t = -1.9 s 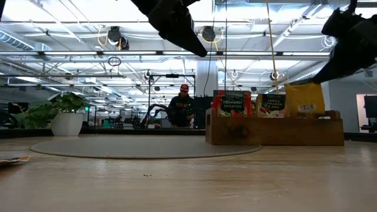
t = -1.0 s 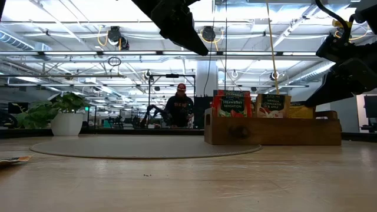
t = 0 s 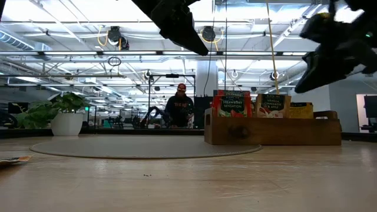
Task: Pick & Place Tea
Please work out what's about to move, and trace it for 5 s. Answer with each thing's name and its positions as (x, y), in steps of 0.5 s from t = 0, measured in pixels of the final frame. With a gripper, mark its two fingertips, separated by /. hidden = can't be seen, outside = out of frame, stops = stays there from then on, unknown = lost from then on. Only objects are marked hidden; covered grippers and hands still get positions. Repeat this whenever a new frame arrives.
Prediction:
robot's left gripper: (209, 55)/(209, 55) (210, 54)/(210, 54) (204, 59)/(204, 59) (111, 75)/(111, 72) outside outside outside outside outside outside outside
robot's right gripper: (293, 96)/(293, 96) (302, 131)/(302, 131) (297, 122)/(297, 122) (280, 68)/(280, 68) (265, 59)/(265, 59) (260, 46)/(260, 46) (260, 52)/(260, 52) (257, 56)/(257, 56) (257, 58)/(257, 58) stops

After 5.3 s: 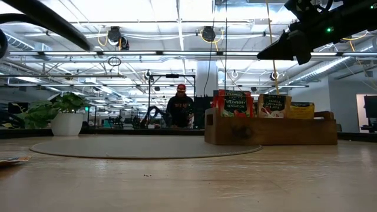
orange mango tea packet: hidden hidden hidden (40, 170) (40, 170) (18, 164) (13, 168) (1, 161) (7, 148) (88, 101) (206, 63)
curled orange mango tea packet: (5, 161) (5, 161) (21, 161) (101, 159) (133, 158) stops
robot's left gripper: outside outside outside (10, 85)/(9, 86) (42, 103)/(56, 100) outside outside outside outside (129, 66)/(130, 68) (194, 66)/(194, 69)
robot's right gripper: (256, 60)/(256, 60) (255, 60)/(255, 60) (254, 60)/(254, 60) (254, 59)/(254, 59) (254, 59)/(254, 59) (254, 59)/(254, 59) (254, 59)/(254, 59) (254, 59)/(254, 59) (254, 59)/(254, 59) (252, 32)/(252, 32) (226, 58)/(225, 59)

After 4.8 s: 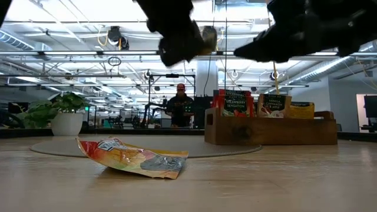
orange mango tea packet: (204, 41) (213, 62) (220, 62) (224, 63) (241, 64) (313, 65) (315, 95) (309, 108) (307, 113) stops
robot's left gripper: (190, 52)/(191, 54) (201, 67)/(201, 69) (215, 64)/(215, 66) (212, 61)/(213, 64) (192, 49)/(197, 55) (164, 71)/(170, 77) (189, 73)/(192, 73) (182, 86)/(185, 87) stops
robot's right gripper: (232, 55)/(232, 55) (225, 55)/(222, 62) (225, 53)/(222, 61) (224, 60)/(224, 60) (234, 54)/(234, 54) (309, 56)/(309, 56) (308, 94)/(308, 94) (306, 107)/(306, 107) (298, 112)/(294, 111) (296, 107)/(290, 104) (312, 91)/(308, 92)

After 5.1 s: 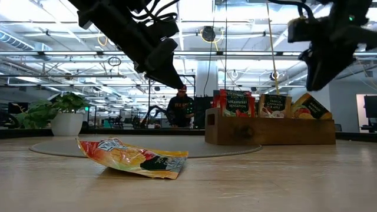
orange mango tea packet: (309, 112) (310, 112) (314, 107) (310, 107) (304, 115) (303, 119) (301, 123) (300, 126) stops
robot's left gripper: (182, 87)/(185, 87) (181, 87)/(185, 88) (181, 88)/(185, 88) (181, 88)/(185, 88) (180, 89)/(184, 89) (180, 89)/(184, 90) (180, 89)/(184, 89) (180, 89)/(183, 90) (176, 93)/(179, 94) (165, 104)/(167, 105) (128, 87)/(119, 82)
robot's right gripper: (311, 96)/(307, 96) (312, 111)/(308, 110) (307, 98)/(307, 98) (313, 104)/(313, 104) (286, 105)/(286, 105) (293, 113)/(293, 113) (286, 113)/(283, 110) (271, 95)/(267, 89) (254, 74)/(234, 80) (234, 116)/(210, 123) (267, 99)/(245, 105)

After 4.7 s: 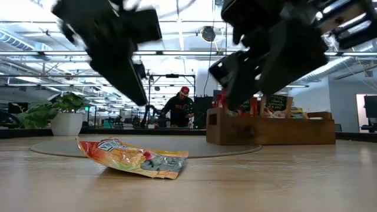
curled orange mango tea packet: (133, 158) (133, 158) (139, 140) (154, 94) (169, 48) (178, 22) (177, 27) (176, 31) (177, 33) (178, 37) (217, 39)
robot's left gripper: (150, 107)/(146, 103) (119, 105)/(116, 96) (112, 157)/(112, 139) (110, 164)/(108, 146) (126, 126)/(125, 126) (178, 7)/(178, 7) (172, 22)/(172, 22) (164, 27)/(164, 27) (167, 29)/(167, 29) (168, 32)/(168, 32) (168, 26)/(170, 27)
robot's right gripper: (251, 102)/(226, 111) (269, 99)/(247, 105) (278, 103)/(254, 108) (278, 104)/(254, 108) (278, 100)/(254, 105) (213, 83)/(207, 78) (191, 55)/(194, 49) (190, 48)/(195, 43) (181, 40)/(186, 37) (183, 41)/(183, 40) (219, 44)/(219, 44)

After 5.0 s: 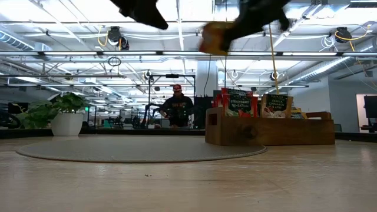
curled orange mango tea packet: (217, 39) (301, 72) (303, 88) (305, 105) (311, 117) stops
robot's left gripper: (168, 26)/(170, 27) (166, 37)/(168, 38) (163, 44)/(165, 45) (163, 45)/(165, 46) (162, 47)/(163, 48) (162, 47)/(164, 48) (164, 43)/(165, 43) (107, 53)/(106, 51) (104, 46)/(102, 44) (104, 52)/(103, 50) (104, 51)/(103, 50)
robot's right gripper: (219, 44)/(219, 44) (307, 70)/(307, 70) (320, 96)/(320, 96) (310, 100)/(310, 100) (312, 113)/(311, 113) (312, 111)/(302, 107) (281, 56)/(277, 58) (299, 35)/(295, 41) (303, 47)/(295, 53) (312, 61)/(300, 66) (312, 62)/(300, 66)

